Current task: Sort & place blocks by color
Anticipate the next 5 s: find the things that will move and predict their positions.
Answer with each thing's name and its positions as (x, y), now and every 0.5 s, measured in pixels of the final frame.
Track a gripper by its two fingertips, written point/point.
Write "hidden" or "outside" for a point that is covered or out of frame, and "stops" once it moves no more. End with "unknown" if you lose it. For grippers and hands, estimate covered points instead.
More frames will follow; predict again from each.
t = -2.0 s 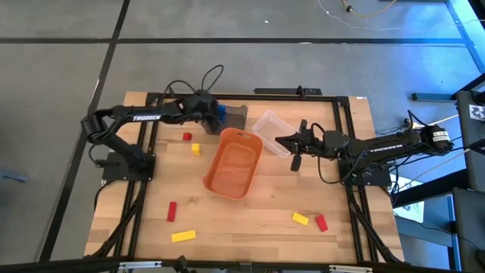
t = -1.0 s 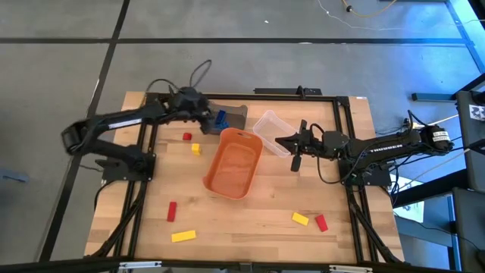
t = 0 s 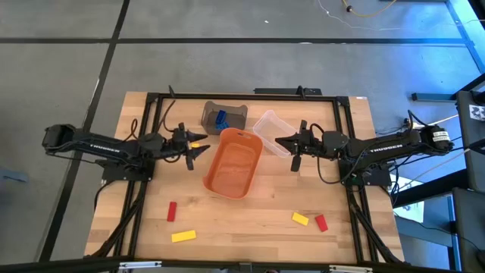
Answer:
yellow arch block: (196, 149) (196, 149) (196, 149) (196, 149) (196, 149) (196, 149) (196, 149) hidden (180, 163) stops
robot's left gripper: (208, 137)/(210, 146) (208, 138)/(211, 146) (208, 138)/(211, 146) (208, 137)/(210, 146) (203, 141)/(206, 149) (199, 141)/(204, 149) (193, 133)/(201, 140) (191, 138)/(200, 142) (192, 144)/(201, 149) (178, 148)/(187, 154) (176, 161)/(186, 167)

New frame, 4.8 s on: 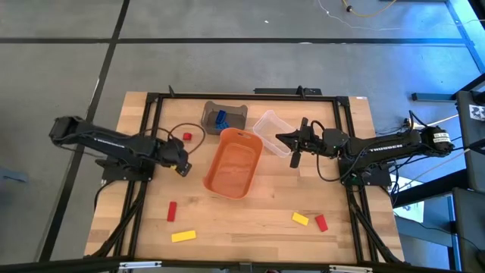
yellow arch block: (178, 164) (183, 155) (188, 146) (196, 142) (210, 144) (224, 146) (239, 152) (239, 165) (242, 171) stops
robot's left gripper: (176, 158)/(185, 164) (178, 163)/(187, 170) (178, 162)/(179, 162) (208, 143)/(208, 144) (222, 150)/(222, 150) (224, 149)/(224, 149) (238, 158)/(238, 159) (238, 167)/(238, 169) (237, 160)/(239, 167) (224, 152)/(225, 159) (209, 149)/(209, 156)

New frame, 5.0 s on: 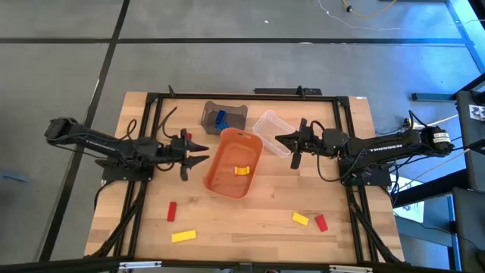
short yellow block: (300, 218) (300, 218) (300, 218) (300, 218) (300, 218) (300, 218) hidden hidden hidden (288, 186) (271, 166)
robot's left gripper: (209, 149)/(209, 156) (209, 150)/(209, 151) (209, 150)/(209, 150) stops
robot's right gripper: (275, 138)/(275, 137) (275, 138)/(275, 137) (275, 138)/(275, 137) (275, 159)/(273, 147) (286, 195)/(285, 181) (296, 219)/(300, 206) (299, 223)/(303, 213) (298, 222)/(302, 213) (300, 214)/(302, 208) (288, 193)/(289, 187) (269, 170)/(269, 164)

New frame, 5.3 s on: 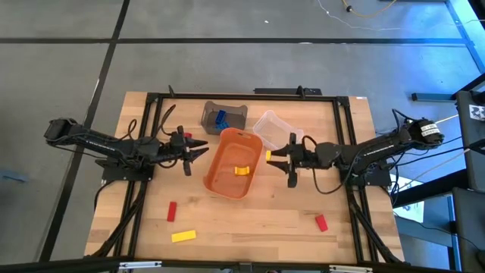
short yellow block: (268, 155) (268, 152) (268, 152) (268, 152) (268, 149) (268, 149) (268, 149) (268, 149) (251, 153) (238, 159) (238, 163)
robot's left gripper: (208, 143)/(209, 148) (208, 143)/(209, 148) (209, 146)/(209, 151) (209, 151)/(210, 156) stops
robot's right gripper: (267, 161)/(267, 155) (267, 158)/(267, 152) (267, 158)/(267, 151) (267, 158)/(267, 151) (266, 154)/(267, 148) (266, 154)/(267, 147) (266, 154)/(267, 147) (266, 154)/(267, 147) (253, 158)/(253, 152) (236, 160)/(237, 154) (238, 167)/(239, 161)

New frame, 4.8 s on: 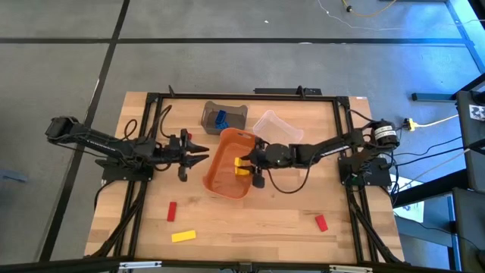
short yellow block: (238, 162) (239, 163) (232, 190) stops
robot's left gripper: (209, 150)/(209, 155) (209, 149)/(209, 154) (209, 150)/(209, 156) (209, 151)/(209, 156) (209, 151)/(210, 157) (205, 172)/(201, 180) (212, 201)/(208, 214) (195, 224)/(194, 236) (190, 231)/(190, 243) (190, 227)/(190, 239) (188, 228)/(188, 236)
robot's right gripper: (239, 167)/(239, 161) (239, 168)/(239, 161) (241, 169)/(242, 152) (272, 158)/(273, 140) stops

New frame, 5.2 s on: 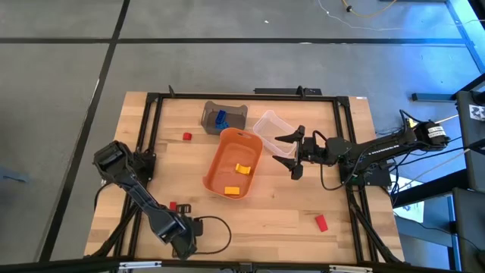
long yellow block: hidden (208, 202) (217, 175) (223, 163) (225, 160) (239, 162) (240, 165) (235, 175) (233, 178) stops
robot's left gripper: (189, 229)/(188, 235) (213, 198)/(212, 204) (225, 165)/(224, 172) (223, 157)/(223, 163) (224, 156)/(224, 162) (243, 160)/(243, 166) (243, 163)/(244, 168) (243, 162)/(244, 172) (234, 156)/(235, 170) (213, 152)/(213, 165) (210, 150)/(210, 164)

